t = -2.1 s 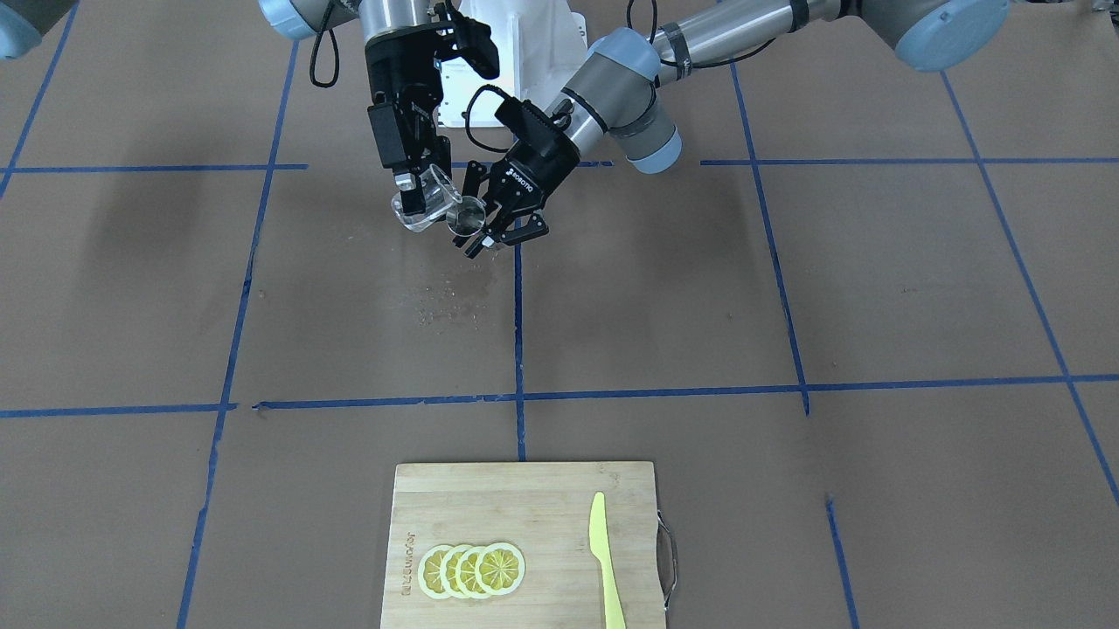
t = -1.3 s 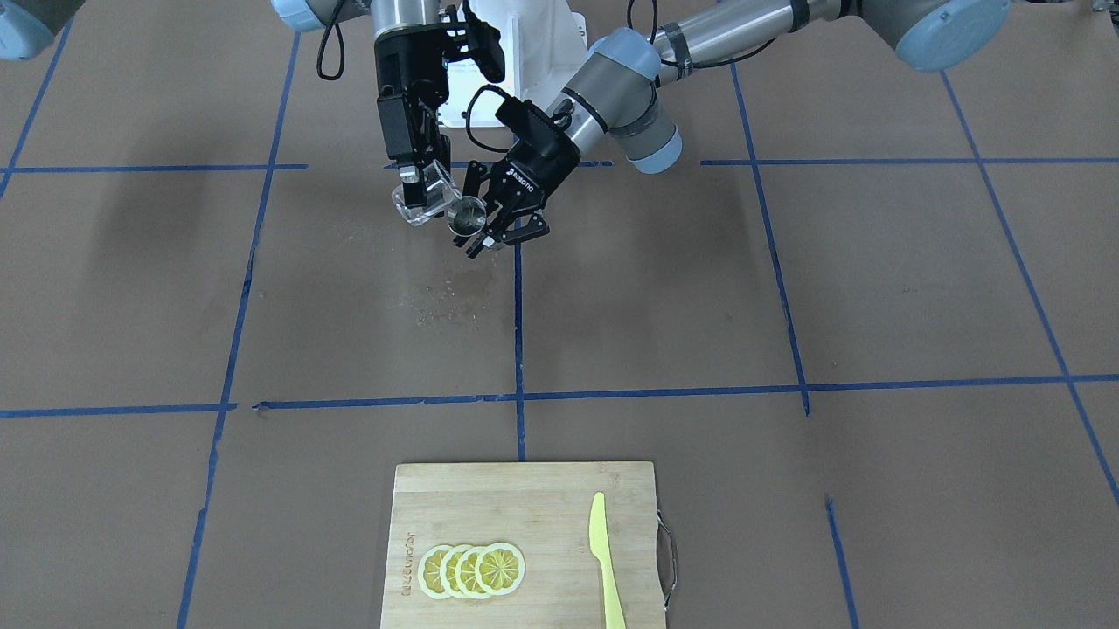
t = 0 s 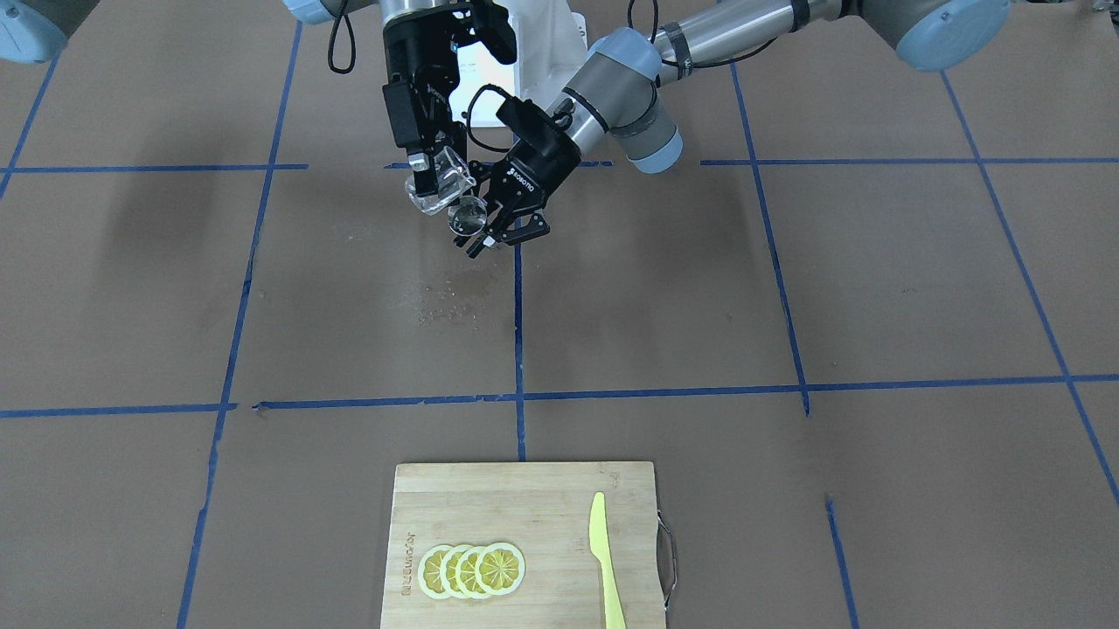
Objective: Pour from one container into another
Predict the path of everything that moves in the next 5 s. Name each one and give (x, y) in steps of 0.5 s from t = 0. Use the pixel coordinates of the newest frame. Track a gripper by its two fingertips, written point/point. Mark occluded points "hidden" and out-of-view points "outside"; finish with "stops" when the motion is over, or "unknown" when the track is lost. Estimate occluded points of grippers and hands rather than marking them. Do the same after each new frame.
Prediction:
clear glass measuring cup: (441, 182) (434, 169) (427, 155) (420, 142) (379, 164) (336, 189) (296, 212) (260, 233) (224, 255) stops
steel jigger: (472, 224) (480, 222) (487, 220) (494, 218) (556, 227) (621, 236) (680, 253) (733, 279) (786, 305) (810, 316) (815, 316)
robot's left gripper: (466, 257)/(457, 248) (469, 258)/(459, 249) (472, 259)/(463, 250) (484, 255)/(474, 246) (520, 254)/(508, 245) (606, 279)/(591, 273) (681, 315)/(665, 310) (743, 358)/(726, 354) (789, 363)/(771, 359) (805, 365)/(787, 362) (807, 366)/(789, 362)
robot's right gripper: (450, 208)/(430, 200) (455, 202)/(428, 195) (460, 182)/(421, 180) (449, 169)/(404, 170) (424, 165)/(376, 169) (384, 204)/(338, 210) (304, 246)/(257, 247) (253, 281)/(208, 277) (222, 298)/(183, 291) (243, 273)/(208, 267) (246, 274)/(213, 268)

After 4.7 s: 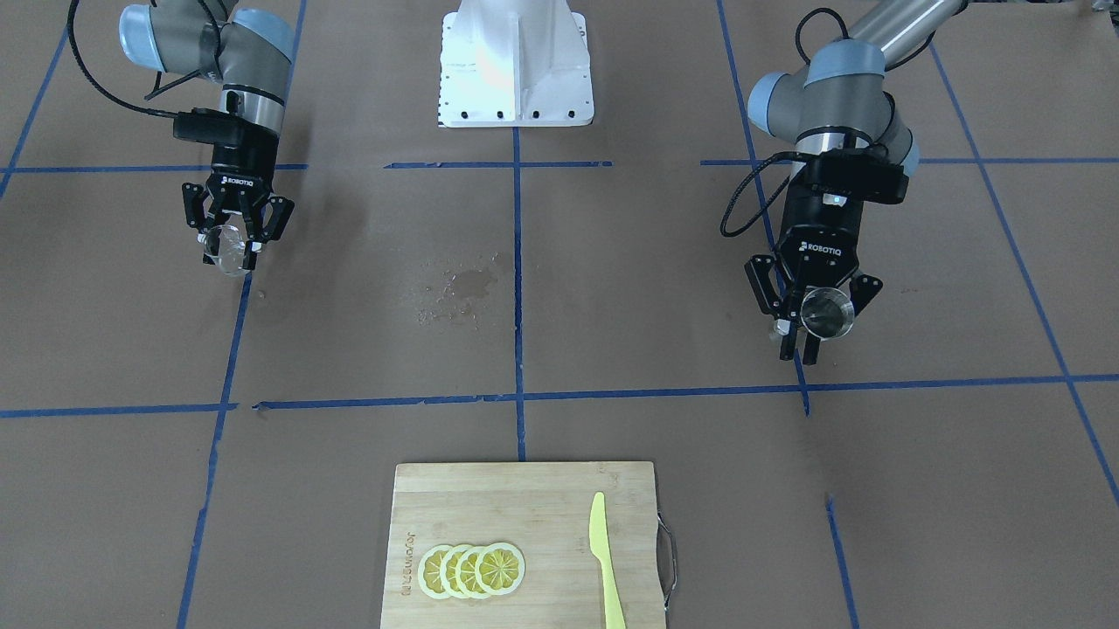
steel jigger: (815, 316) (815, 316) (815, 316) (815, 316) (815, 316) (825, 318) (859, 312) (920, 294) (982, 276) (972, 272) (956, 269)
robot's left gripper: (807, 366)/(789, 362) (807, 366)/(789, 362) (807, 366)/(789, 362) (807, 366)/(789, 363) (806, 366)/(788, 362) (807, 366)/(789, 362) (857, 358)/(840, 356) (959, 331)/(943, 331) (985, 315)/(969, 316) (988, 315)/(974, 316) (979, 312)/(967, 313)
robot's right gripper: (246, 271)/(212, 265) (242, 277)/(210, 271) (240, 279)/(208, 273) (248, 277)/(200, 267) (252, 261)/(191, 250) (247, 231)/(183, 220) (227, 197)/(160, 189) (173, 177)/(106, 172) (168, 175)/(101, 170) (167, 175)/(100, 171) (152, 177)/(84, 173)

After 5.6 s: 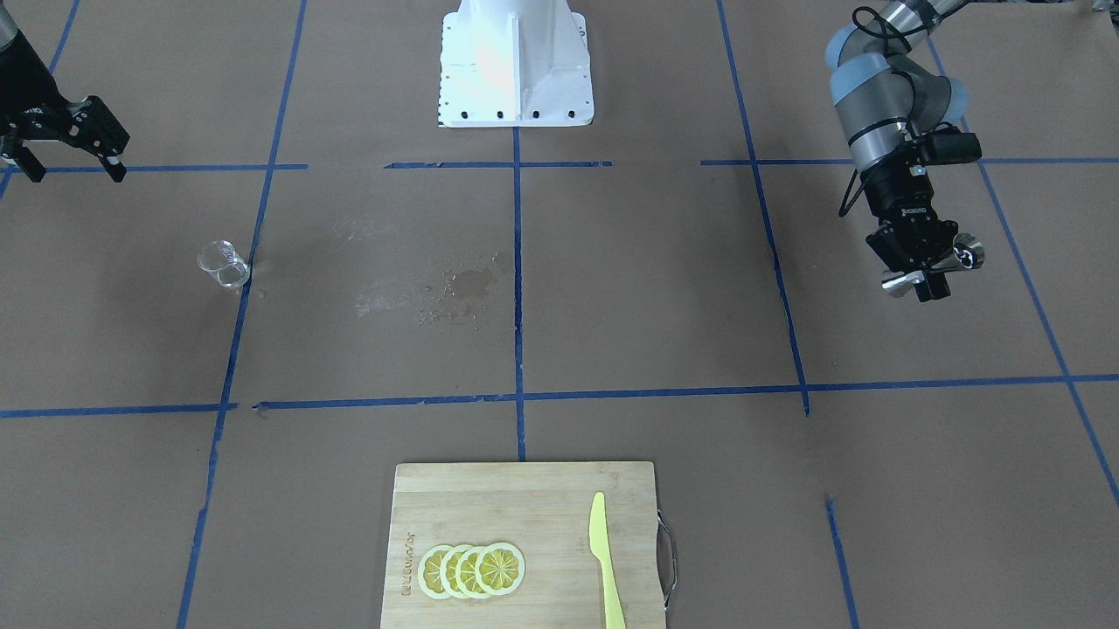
steel jigger: (939, 266) (914, 269) (889, 272) (867, 274) (860, 273) (855, 273) (850, 273) (845, 272) (841, 271) stops
robot's left gripper: (943, 300)/(933, 301) (908, 299)/(896, 302) (880, 306)/(869, 308) (873, 306)/(862, 308) (865, 306)/(853, 308) (856, 306)/(844, 308) (853, 306)/(842, 308) (852, 306)/(840, 308) (849, 306)/(838, 308) (842, 304)/(831, 306) (840, 303)/(826, 306)

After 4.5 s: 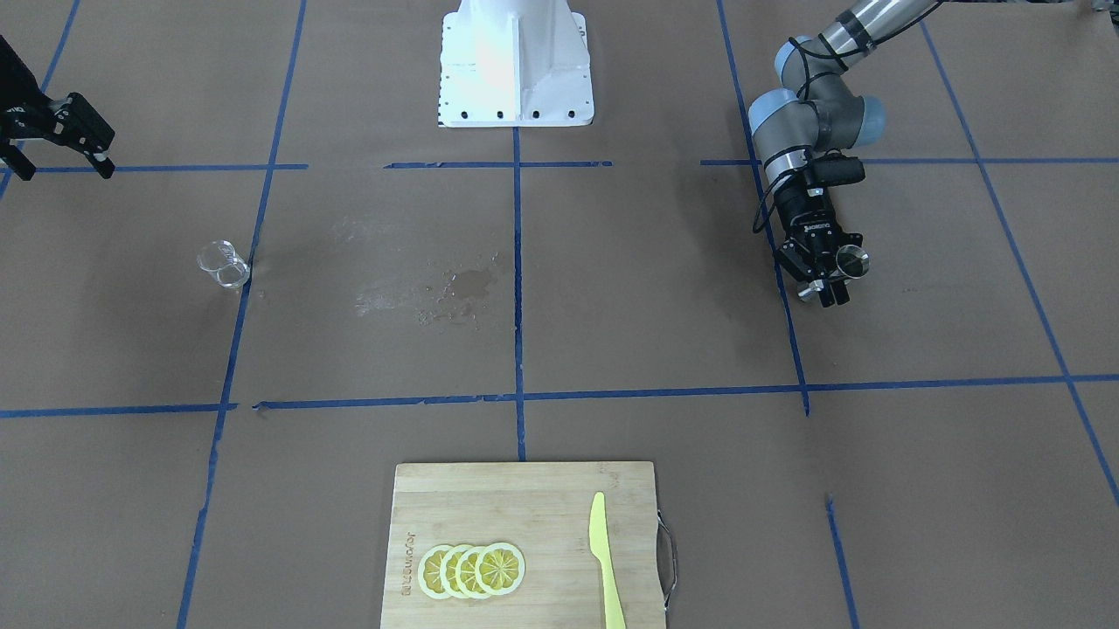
robot's left gripper: (843, 305)/(832, 306) (840, 303)/(826, 306) (840, 303)/(825, 306) (839, 303)/(824, 305) (839, 302)/(824, 305) (842, 302)/(822, 305) (844, 301)/(821, 305) (856, 292)/(804, 300) (855, 289)/(801, 297) (860, 285)/(805, 293) (866, 276)/(811, 283)

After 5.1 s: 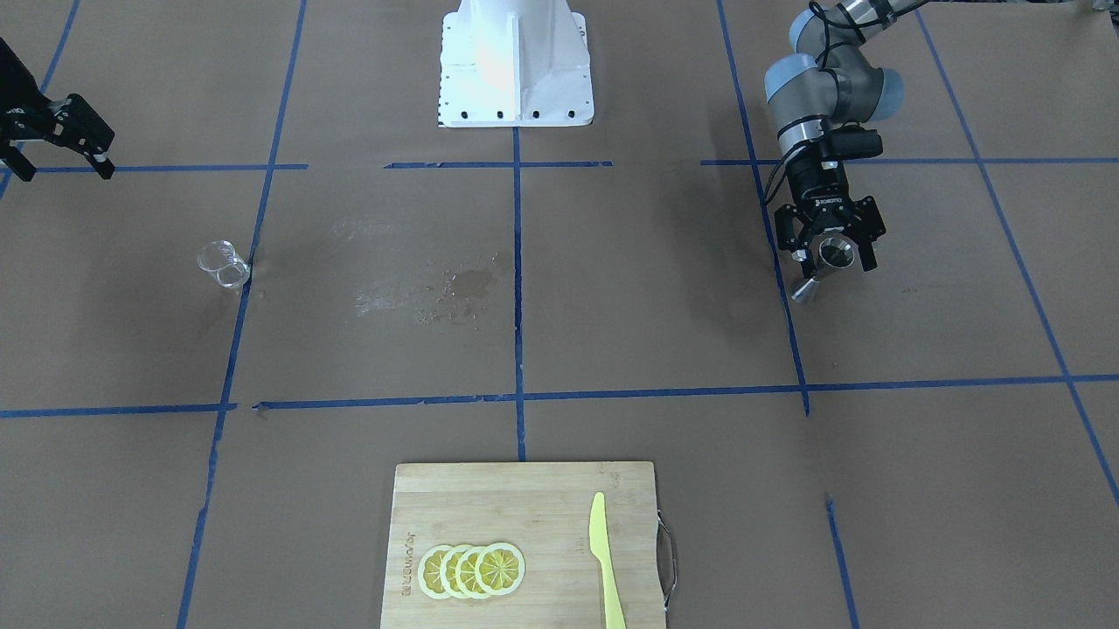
robot's left gripper: (869, 271)/(813, 278) (858, 264)/(802, 269) (872, 247)/(815, 252) (858, 233)/(803, 235) (856, 207)/(799, 205) (847, 162)/(787, 155) (851, 138)/(785, 128) (898, 148)/(823, 134) (981, 188)/(897, 168) (1076, 217)/(990, 191) outside/(1094, 212)
robot's right gripper: (109, 174)/(36, 176) (105, 175)/(32, 177) (102, 175)/(28, 177) (101, 174)/(27, 177) (100, 174)/(26, 177) (97, 174)/(23, 177) (96, 174)/(21, 177) (92, 167)/(18, 173) (73, 166)/outside (11, 180)/outside outside

